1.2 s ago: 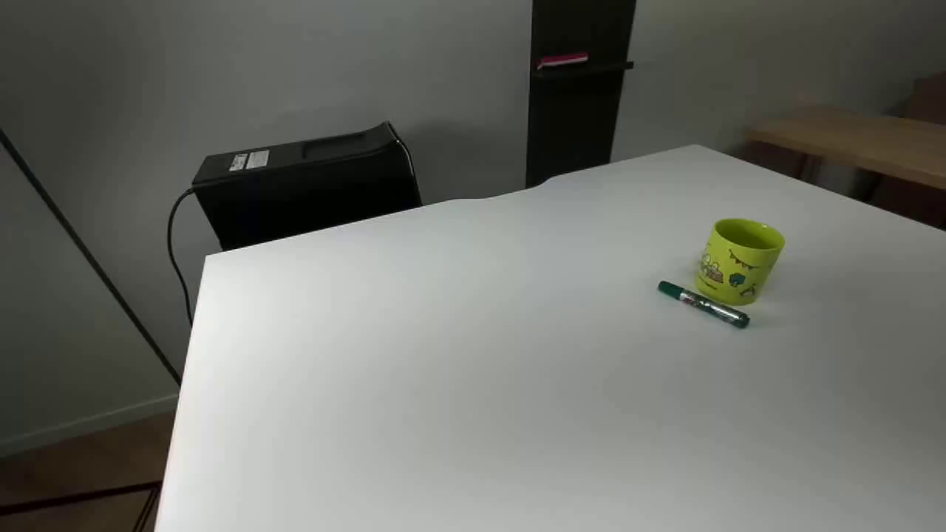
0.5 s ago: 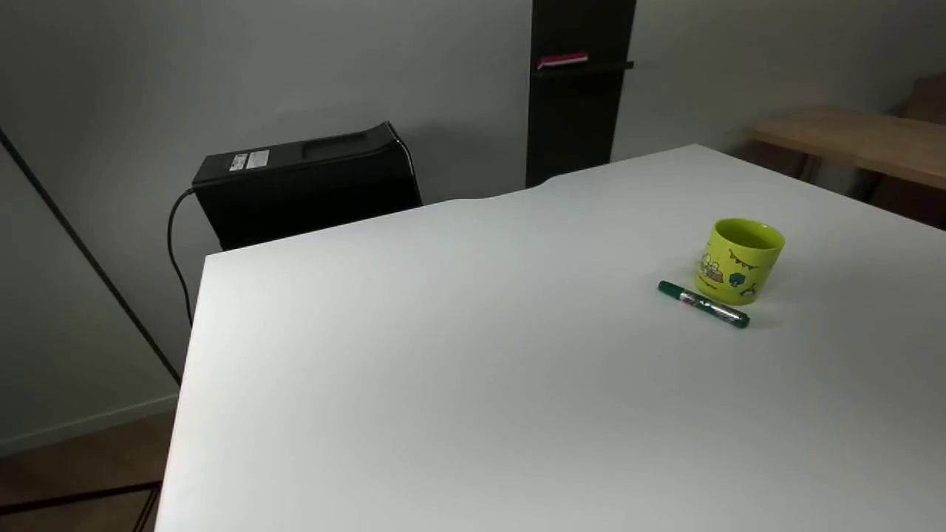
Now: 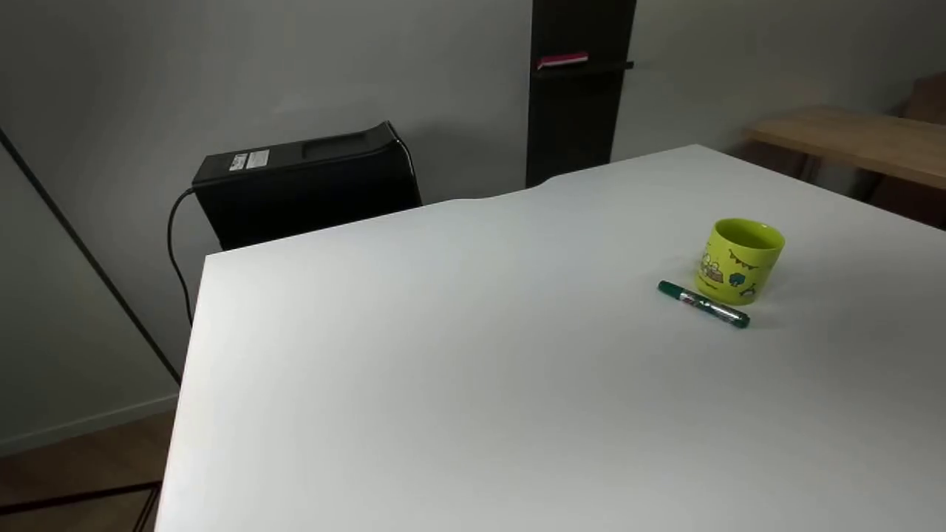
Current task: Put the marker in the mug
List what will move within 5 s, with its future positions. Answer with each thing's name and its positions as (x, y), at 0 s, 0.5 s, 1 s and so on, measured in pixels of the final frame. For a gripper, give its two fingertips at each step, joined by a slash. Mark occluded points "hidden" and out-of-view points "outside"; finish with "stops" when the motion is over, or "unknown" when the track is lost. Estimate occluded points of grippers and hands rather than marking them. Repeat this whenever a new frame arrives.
lime green mug: (741, 262) (741, 262) (741, 262) (741, 260) (743, 256) (744, 253) (749, 244) stops
gripper: outside outside outside (833, 322)/(835, 365) (752, 300)/(747, 343) (734, 276)/(718, 313) (748, 265)/(718, 296) (753, 296)/(720, 328) (749, 324)/(726, 346) (746, 326)/(738, 334) (738, 322)/(730, 329)

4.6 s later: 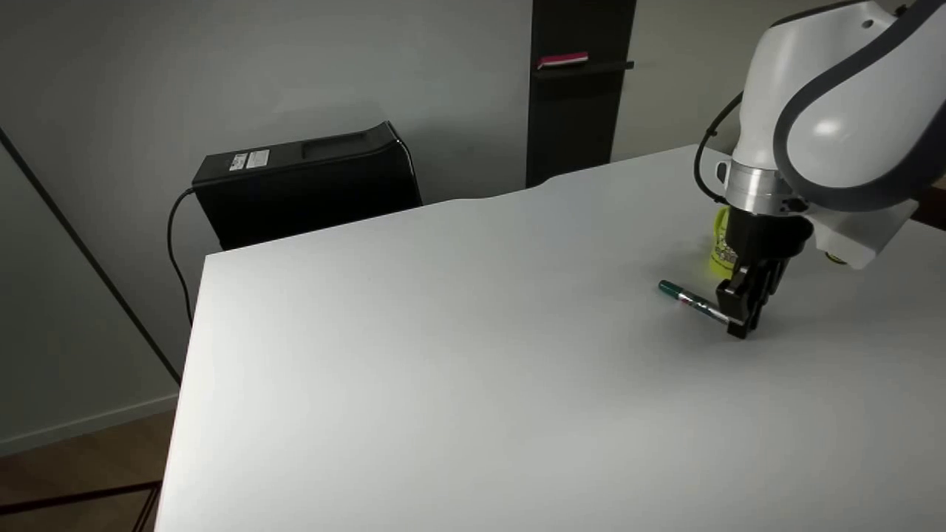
green marker: (704, 307) (691, 287) (718, 248) (748, 209) (778, 176) (782, 187) (776, 207) (771, 218) (766, 219) (754, 233) (750, 237)
gripper: (746, 326)/(738, 334) (734, 310)/(726, 317) (750, 224)/(738, 228) (780, 180)/(764, 182) (804, 191)/(784, 191) (803, 201)/(782, 200) (794, 223)/(773, 220) (789, 234)/(769, 231) (780, 227)/(760, 224) (785, 222)/(747, 215) (799, 208)/(727, 199)

